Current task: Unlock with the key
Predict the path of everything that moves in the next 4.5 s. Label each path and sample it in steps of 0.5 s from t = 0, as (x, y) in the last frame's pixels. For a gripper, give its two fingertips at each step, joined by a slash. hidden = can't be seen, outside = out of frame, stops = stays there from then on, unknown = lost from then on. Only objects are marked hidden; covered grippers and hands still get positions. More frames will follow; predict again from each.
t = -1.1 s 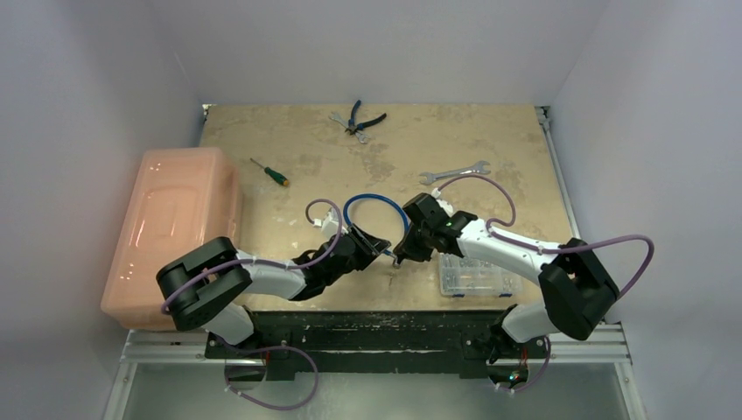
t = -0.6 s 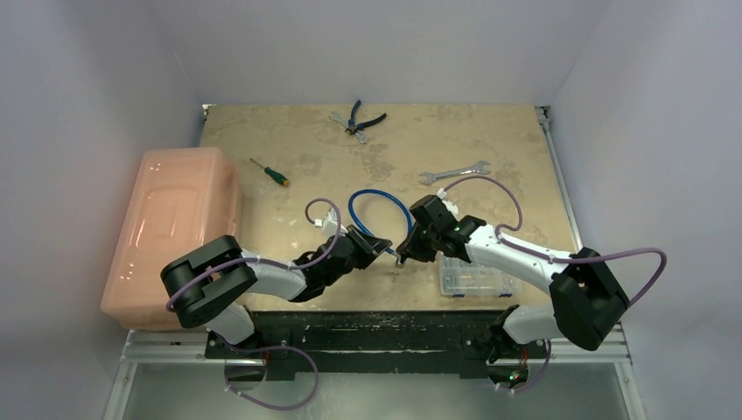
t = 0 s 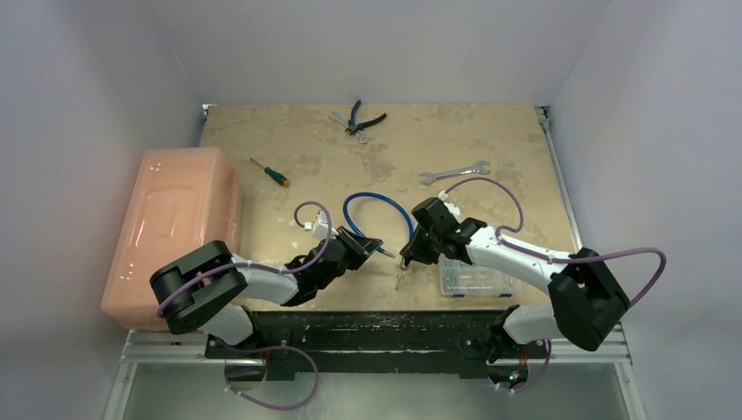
small silver keys: (400, 278) (405, 270) (404, 258) (407, 254) (409, 254) (418, 252) (430, 248) stops
robot's left gripper: (378, 242)/(380, 240) (359, 243)/(361, 241) (341, 248)/(344, 246) (334, 249)/(337, 247) (313, 252)/(336, 245) (279, 210)/(313, 203) (263, 212)/(300, 211) (255, 209)/(294, 207) stops
robot's right gripper: (405, 253)/(410, 256) (408, 243)/(414, 245) (409, 229)/(415, 231) (412, 229)/(418, 230) (413, 229)/(419, 230) (404, 220)/(427, 224) (398, 200)/(432, 205) (430, 175)/(461, 183) (456, 197)/(481, 210) (453, 207)/(478, 220)

